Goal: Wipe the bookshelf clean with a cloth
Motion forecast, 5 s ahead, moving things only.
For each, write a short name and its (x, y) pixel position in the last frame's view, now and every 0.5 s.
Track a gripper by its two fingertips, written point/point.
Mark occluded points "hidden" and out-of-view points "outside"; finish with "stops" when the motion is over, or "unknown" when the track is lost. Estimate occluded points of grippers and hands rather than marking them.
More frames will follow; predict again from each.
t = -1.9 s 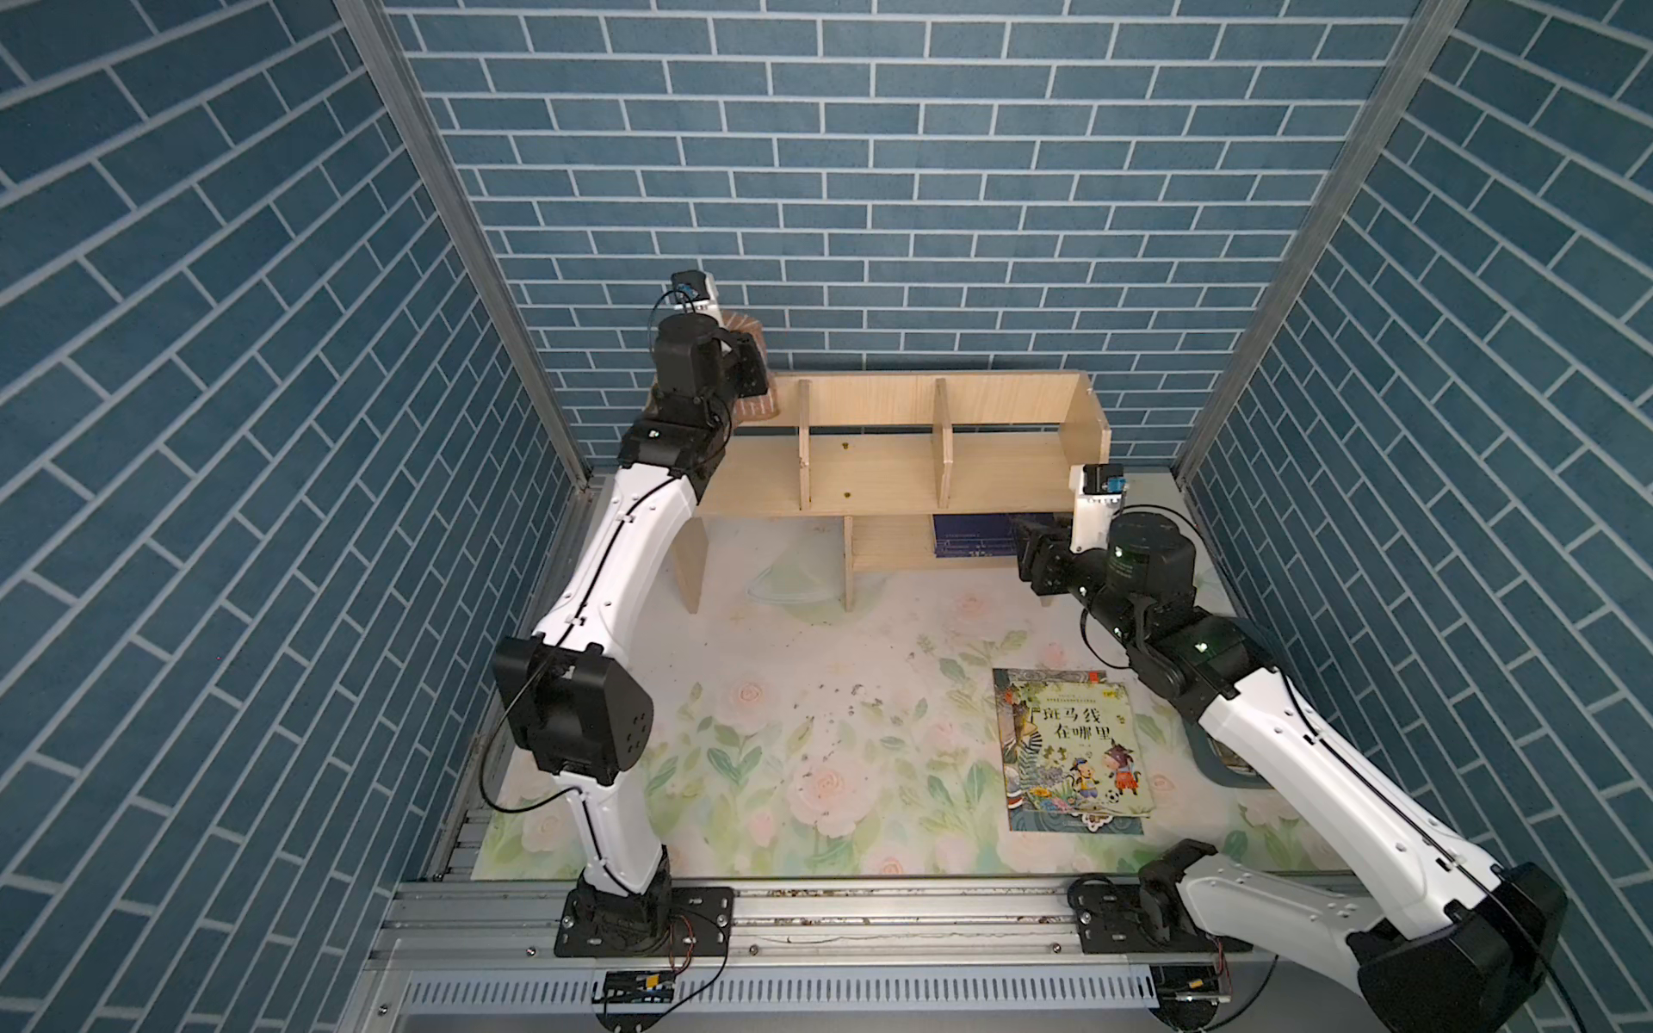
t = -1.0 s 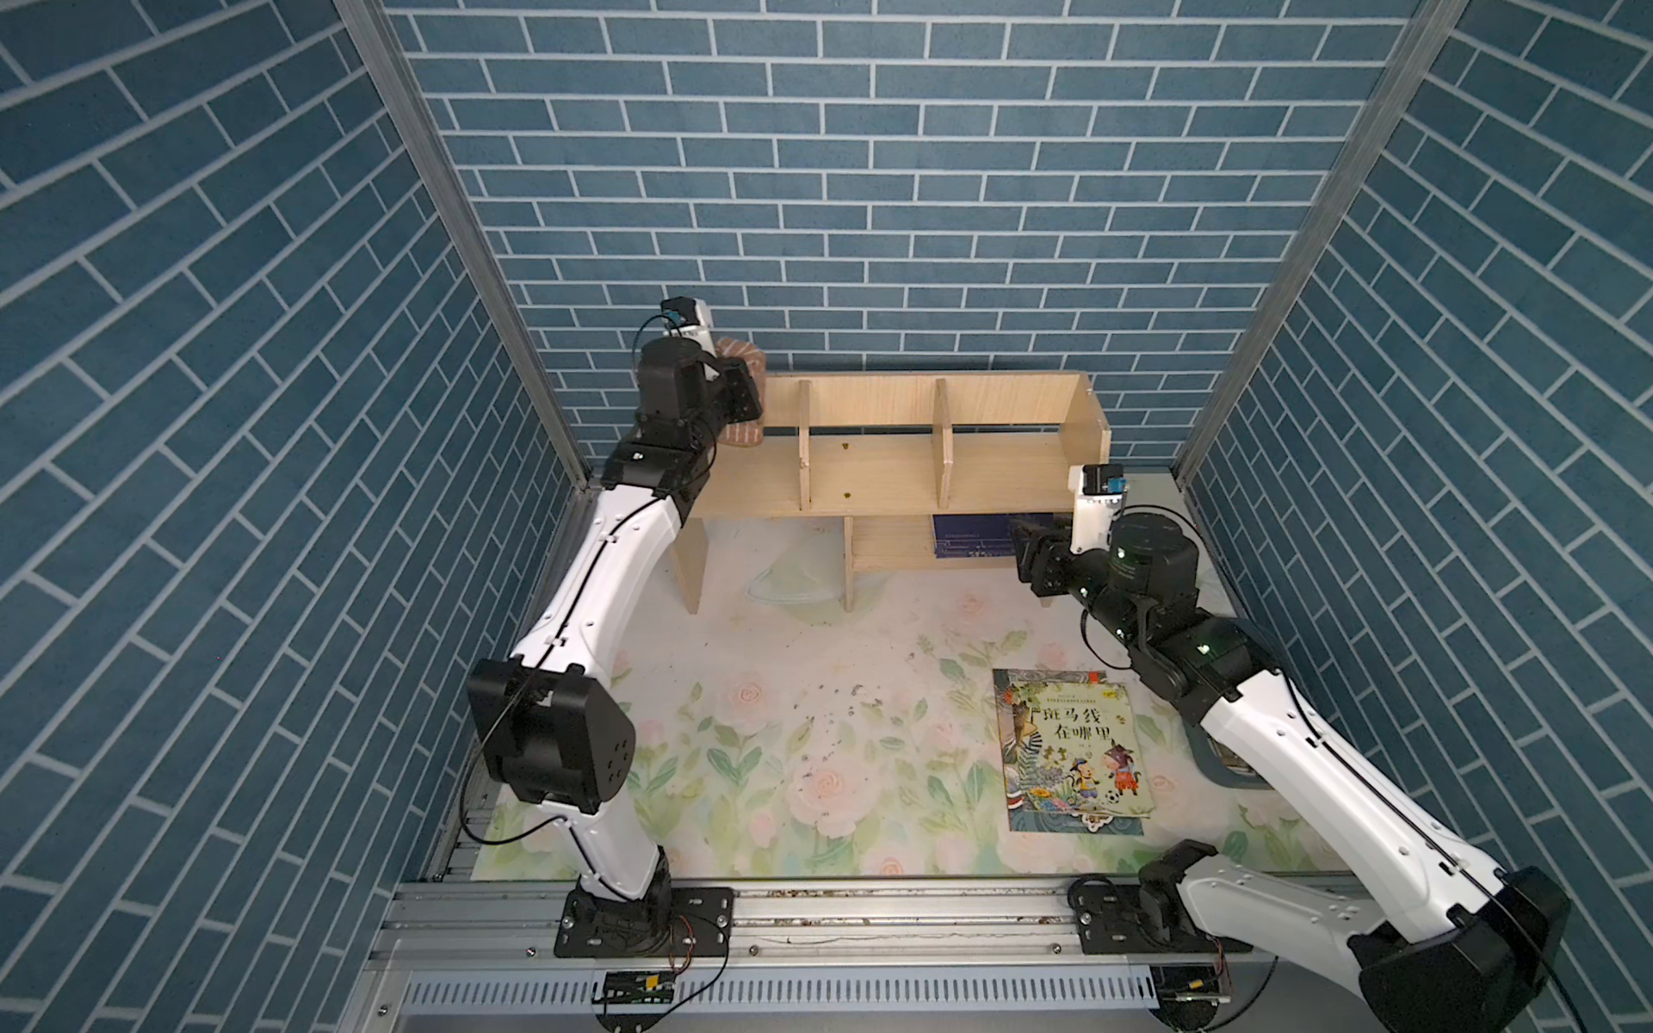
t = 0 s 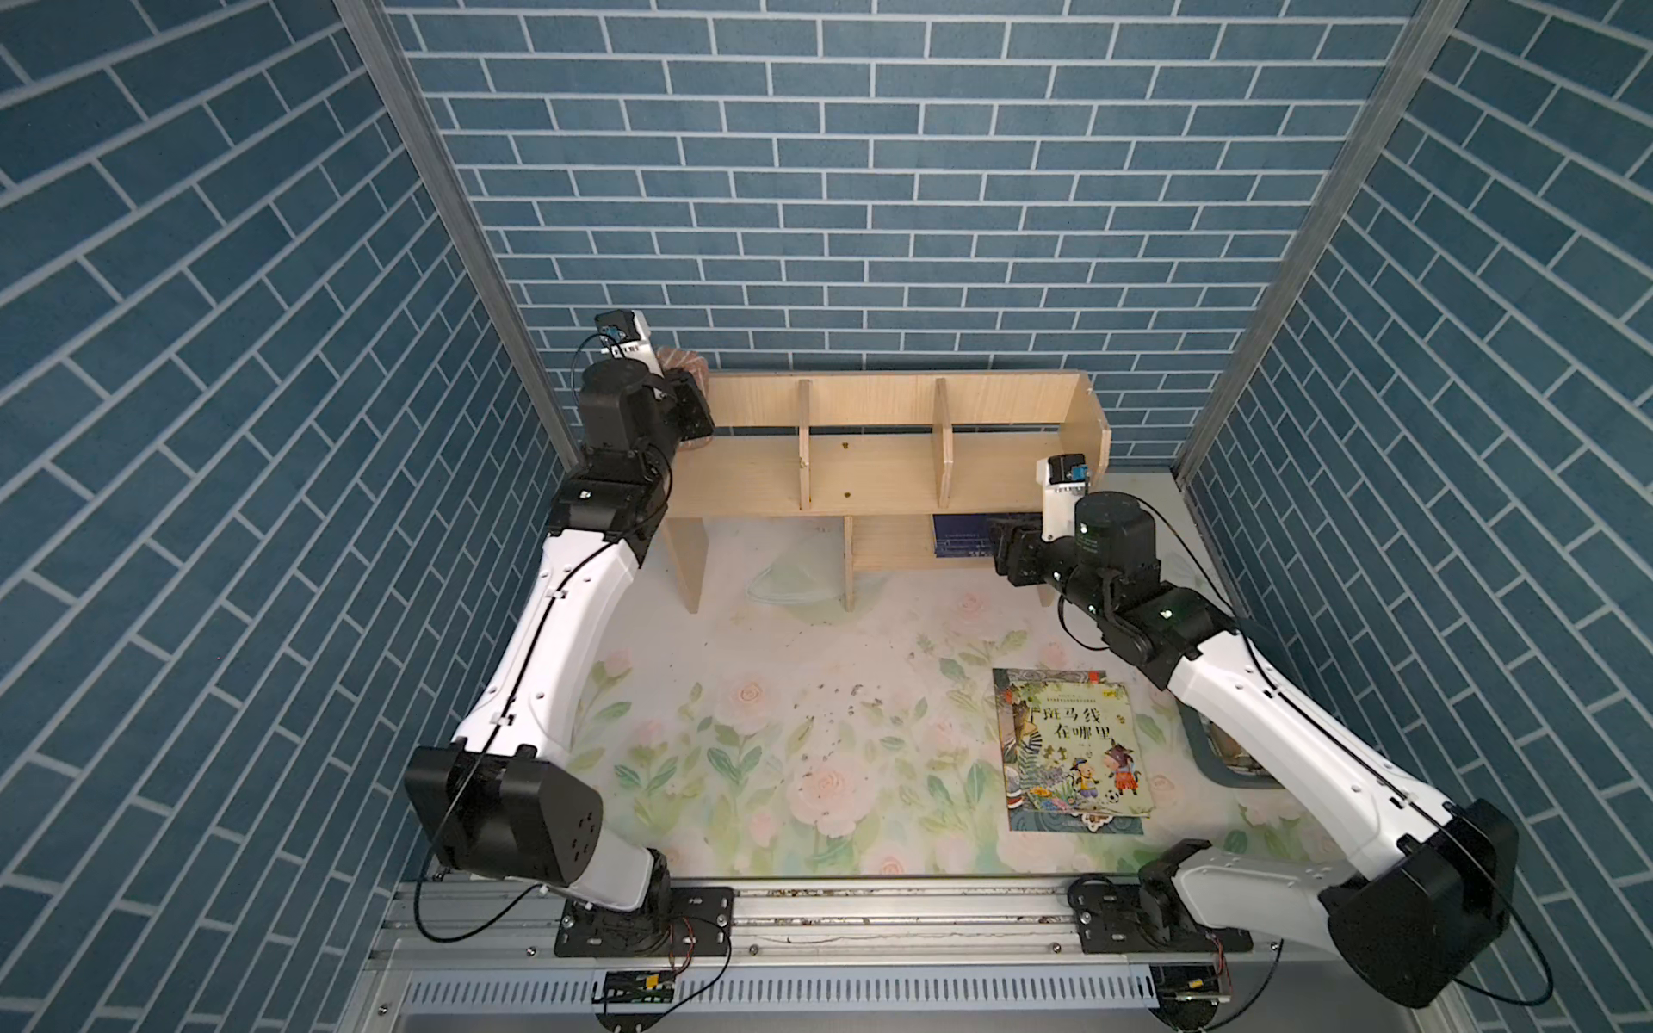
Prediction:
striped brown cloth: (679, 390) (660, 378) (661, 364) (700, 374) (739, 385) (671, 403) (741, 382) (766, 379) (660, 395) (725, 390) (790, 386)
robot's left gripper: (674, 374)/(680, 372) (639, 357)/(645, 355) (646, 322)/(652, 320) (689, 329)/(695, 328) (726, 355)/(731, 354) (625, 384)/(630, 382) (735, 351)/(740, 350) (812, 368)/(817, 369) (629, 369)/(635, 367) (663, 397)/(668, 395) (791, 363)/(796, 362)
robot's right gripper: (986, 524)/(1027, 521) (956, 537)/(995, 528) (955, 538)/(993, 528) (960, 520)/(999, 512) (943, 511)/(983, 505) (943, 517)/(984, 511) stops

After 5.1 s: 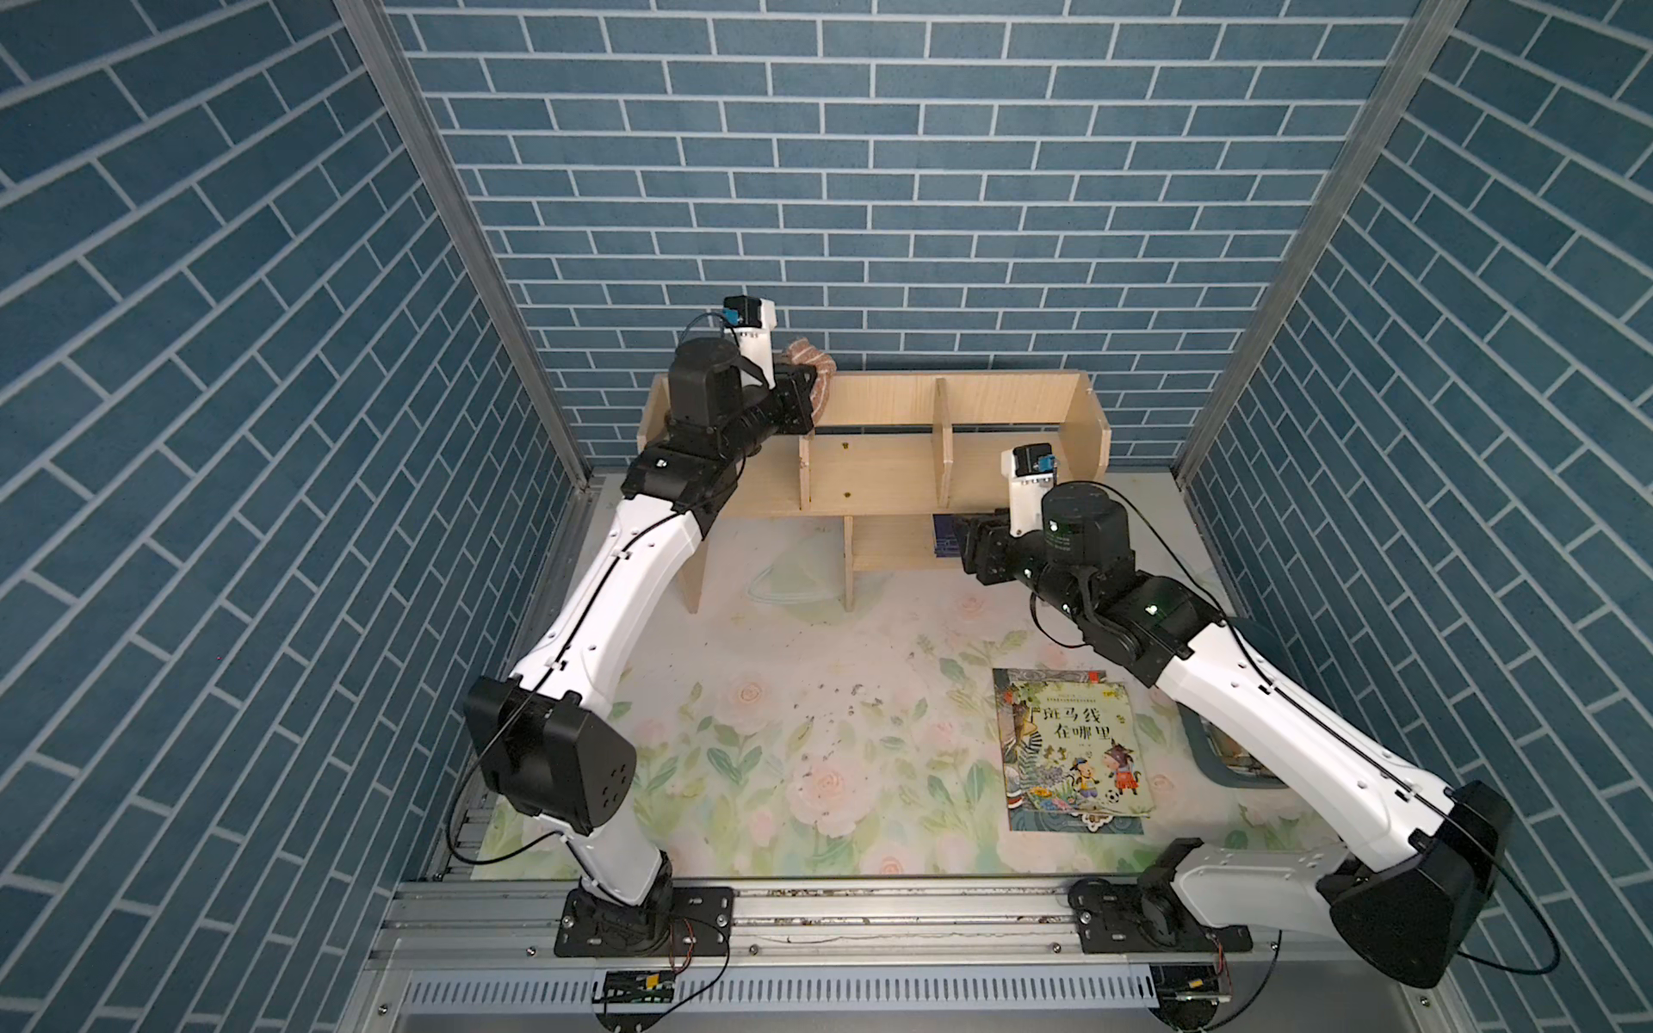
striped brown cloth: (803, 385) (722, 406) (661, 411) (753, 392) (785, 390) (685, 399) (703, 393) (733, 389) (696, 384) (681, 378) (742, 368)
robot's left gripper: (806, 370)/(811, 370) (699, 375)/(704, 373) (633, 395)/(638, 393) (775, 360)/(780, 359) (791, 373)/(797, 373) (653, 364)/(658, 362) (656, 384)/(661, 383) (731, 367)/(736, 366) (691, 371)/(696, 369) (658, 364)/(663, 361) (695, 302)/(701, 299)
robot's right gripper: (952, 520)/(993, 515) (953, 520)/(995, 515) (956, 524)/(998, 518) (956, 527)/(998, 521) (956, 527)/(998, 521) (956, 527)/(998, 521) (956, 527)/(998, 521) (948, 534)/(990, 527) (942, 560)/(984, 546) (958, 553)/(1001, 539) (960, 556)/(1004, 542)

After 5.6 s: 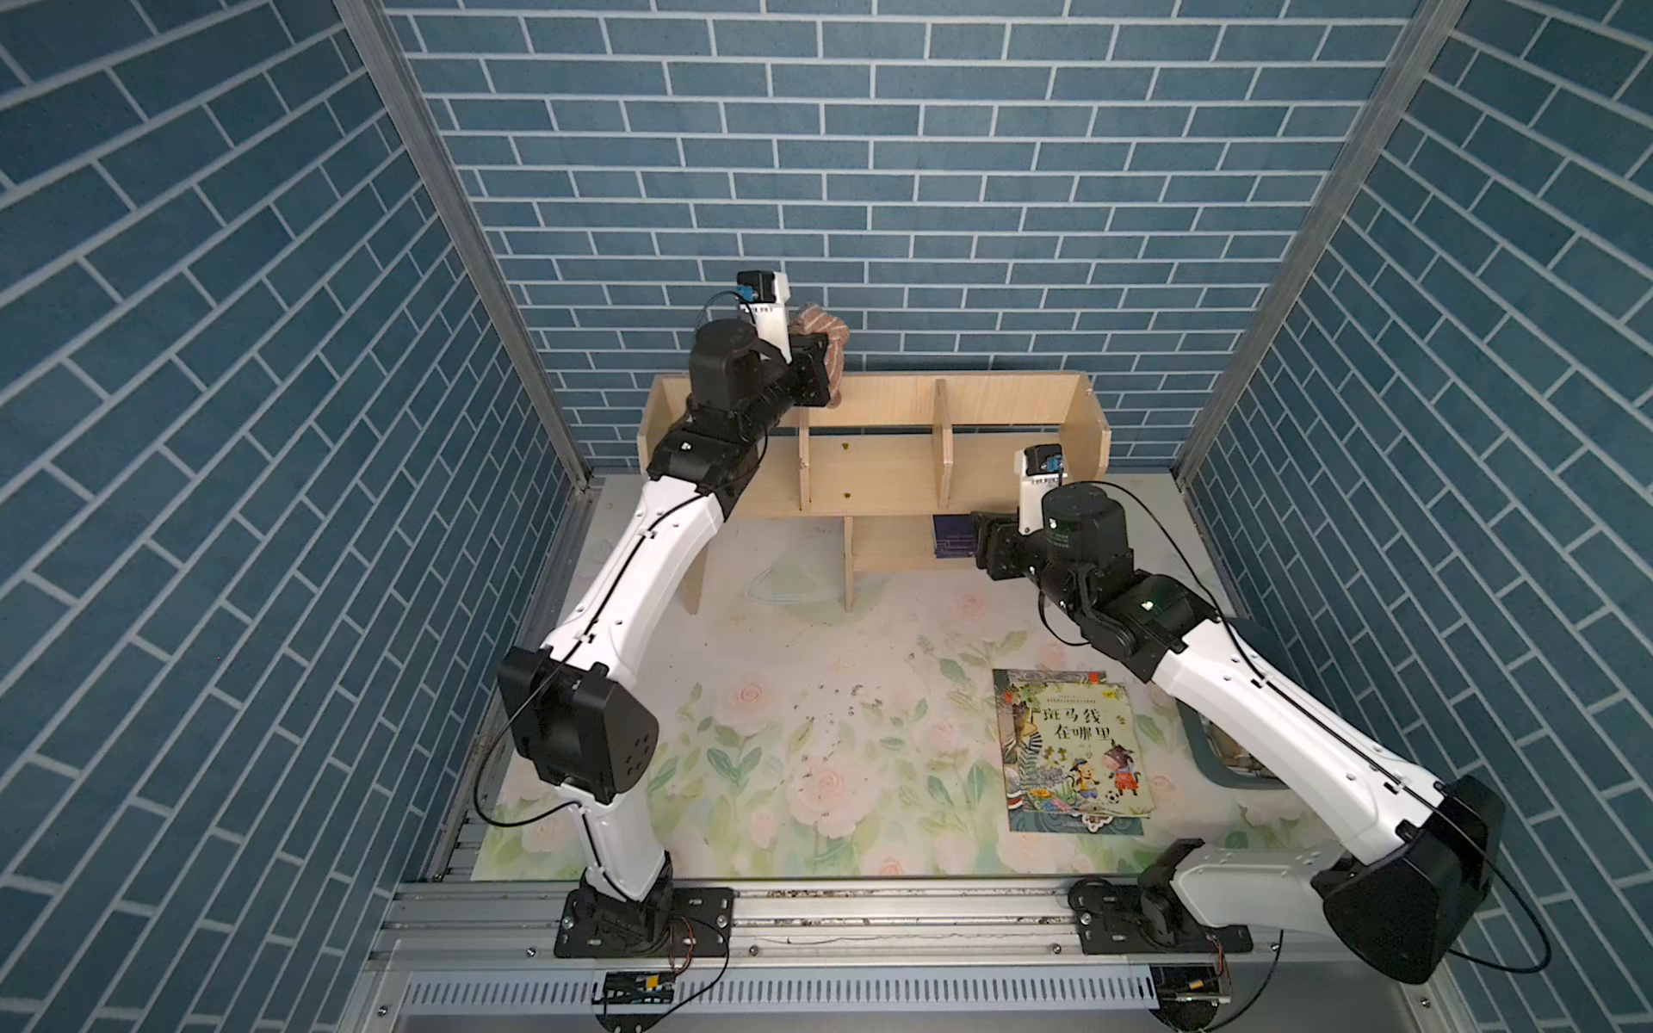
striped brown cloth: (816, 356) (789, 360) (762, 363) (763, 363) (783, 362) (811, 364) (901, 381) (946, 409) (884, 429) (825, 435) (840, 470)
robot's left gripper: (817, 335)/(822, 335) (679, 346)/(684, 344) (664, 358)/(669, 357) (866, 338)/(871, 338) (816, 357)/(822, 357) (784, 353)/(789, 353) (922, 353)/(927, 354) (948, 413)/(953, 415) (886, 401)/(891, 403) (815, 411)/(820, 412) (847, 432)/(852, 435)
robot's right gripper: (972, 516)/(1016, 512) (961, 502)/(1006, 499) (956, 505)/(1001, 502) (965, 503)/(1011, 500) (967, 510)/(1014, 507) (968, 519)/(1013, 515) (967, 524)/(1012, 521) (977, 520)/(1023, 516) (981, 523)/(1027, 520) (980, 525)/(1026, 522) (932, 517)/(980, 507)

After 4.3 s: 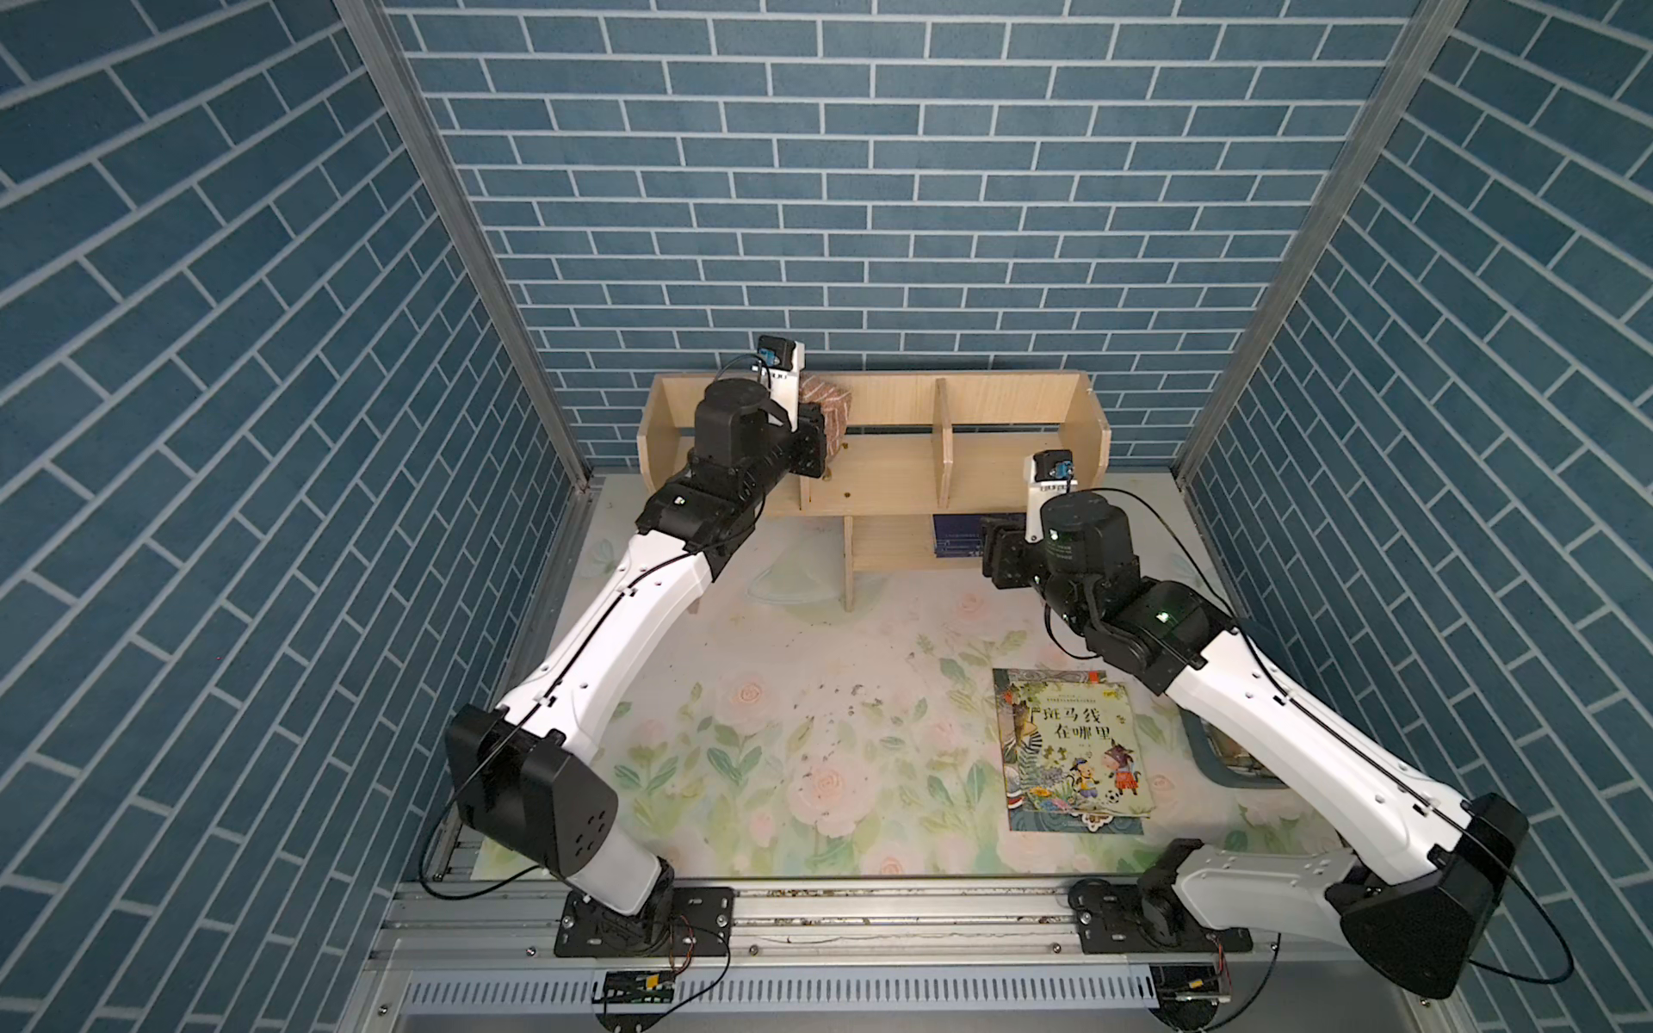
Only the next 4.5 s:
striped brown cloth: (819, 421) (834, 456) (850, 492) (865, 527) (891, 606) (912, 653) stops
robot's left gripper: (813, 406)/(818, 407) (823, 407)/(828, 408) (859, 468)/(862, 472) (853, 508)/(858, 512) (702, 527)/(777, 534) (624, 596)/(701, 576) (580, 642)/(646, 609) (607, 626)/(673, 604) stops
robot's right gripper: (981, 523)/(1028, 520) (966, 527)/(1011, 523) (882, 480)/(920, 458) (867, 528)/(868, 527) (913, 625)/(915, 625) (912, 644)/(973, 631) (1109, 618)/(1180, 646) (1123, 625)/(1191, 645) (1107, 605)/(1175, 616) (1106, 604)/(1174, 615)

